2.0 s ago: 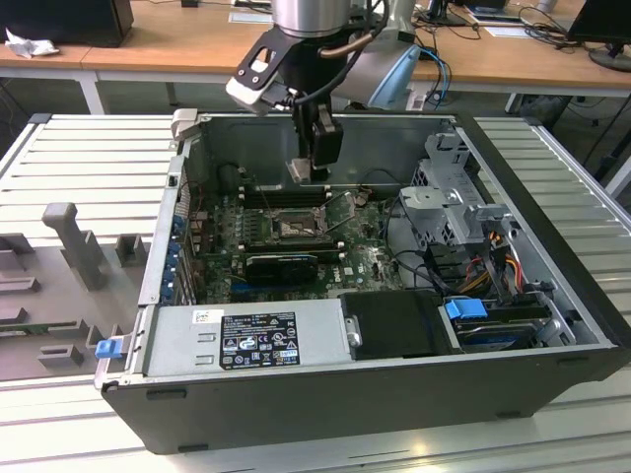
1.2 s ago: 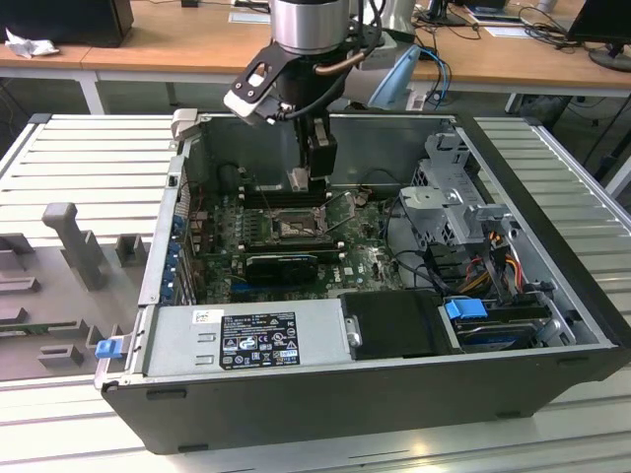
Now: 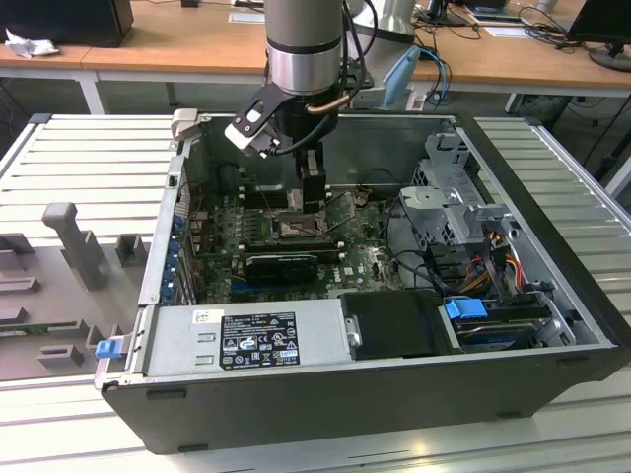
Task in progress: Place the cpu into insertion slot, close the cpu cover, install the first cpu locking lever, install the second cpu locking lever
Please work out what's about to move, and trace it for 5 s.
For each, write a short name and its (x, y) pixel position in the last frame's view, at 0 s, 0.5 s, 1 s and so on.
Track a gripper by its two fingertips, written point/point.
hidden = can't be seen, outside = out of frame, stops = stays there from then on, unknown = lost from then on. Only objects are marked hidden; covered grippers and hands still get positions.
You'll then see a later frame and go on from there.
silver cpu chip: (301, 200) (300, 206) (299, 211) (298, 214) (297, 217) (296, 219) stops
gripper: (311, 213)/(307, 192) (310, 216)/(307, 195) (309, 223)/(305, 202) (307, 225)/(303, 205) (301, 230)/(299, 210) (301, 232)/(298, 212) stops

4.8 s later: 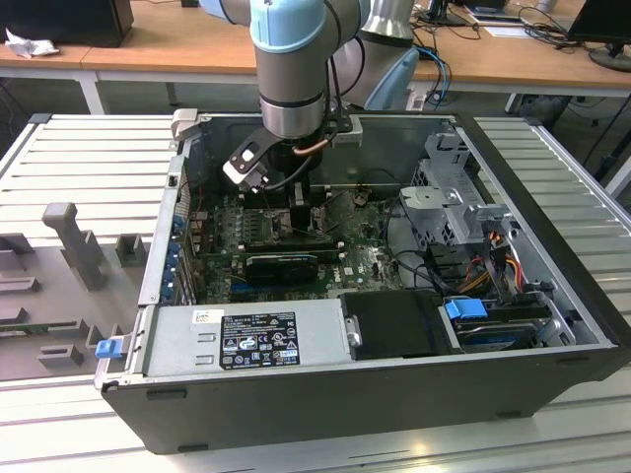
gripper: (300, 235)/(297, 212) (300, 237)/(298, 214) (301, 239)/(298, 217) (300, 237)/(298, 214) (300, 236)/(297, 213) (300, 234)/(298, 212) (301, 231)/(298, 208) (300, 229)/(298, 215) (300, 221)/(299, 221) stops

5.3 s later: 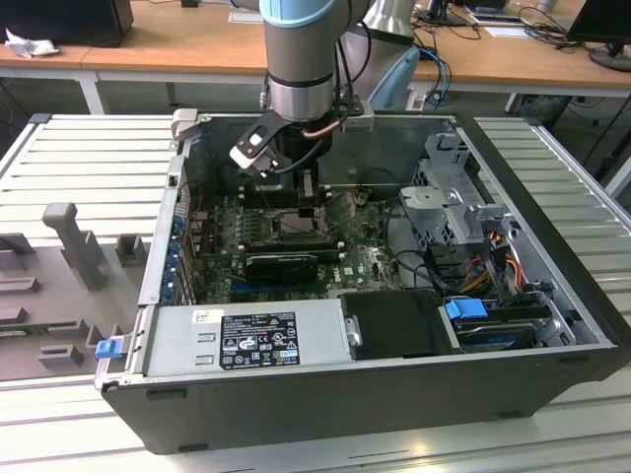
gripper: (306, 217)/(306, 217) (307, 215)/(306, 215) (307, 211)/(307, 211) (307, 207)/(307, 207) (312, 203)/(312, 202) (325, 202)/(325, 202) (333, 202)/(333, 202) (340, 201)/(340, 201) (353, 201)/(353, 200) (367, 200)/(367, 200) (367, 204)/(367, 204)

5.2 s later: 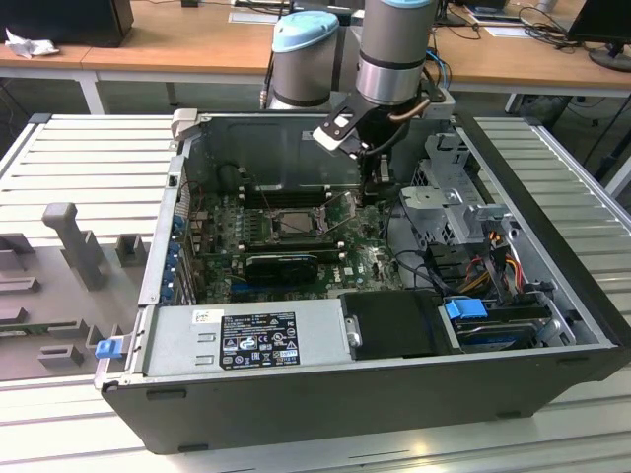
metal cpu socket cover: (337, 211) (328, 209) (317, 208) (303, 218) (298, 223) stops
gripper: (363, 204)/(363, 204) (347, 205)/(347, 205) (328, 205)/(328, 205) (315, 209)/(315, 209) (309, 213)/(309, 213) (306, 215)/(306, 214) (298, 215)/(298, 215) (296, 215)/(296, 215) (295, 213)/(295, 213) (296, 207)/(296, 206) (296, 190)/(296, 190)

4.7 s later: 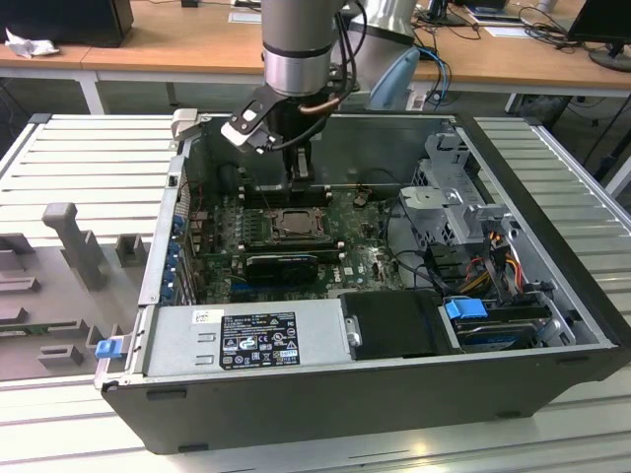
gripper: (296, 202)/(296, 202) (296, 187)/(296, 187) stops

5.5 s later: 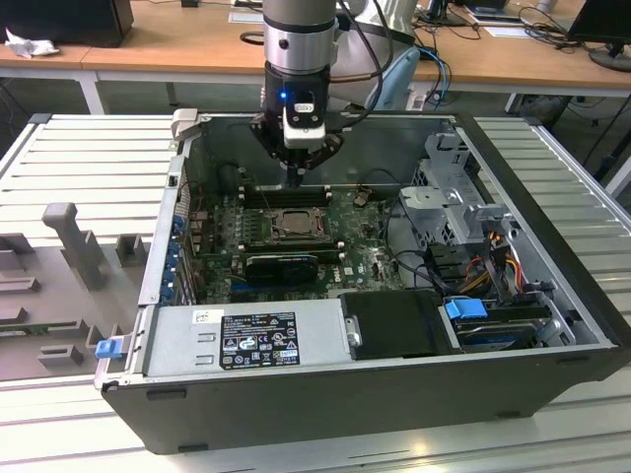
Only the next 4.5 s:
gripper: (295, 186)/(294, 186) (294, 186)/(294, 186) (294, 186)/(293, 186) (293, 186)/(293, 186) (293, 186)/(292, 186) (292, 186)/(292, 186) (285, 186)/(285, 186) (275, 188)/(274, 188) (268, 191)/(268, 191) (250, 192)/(250, 192)

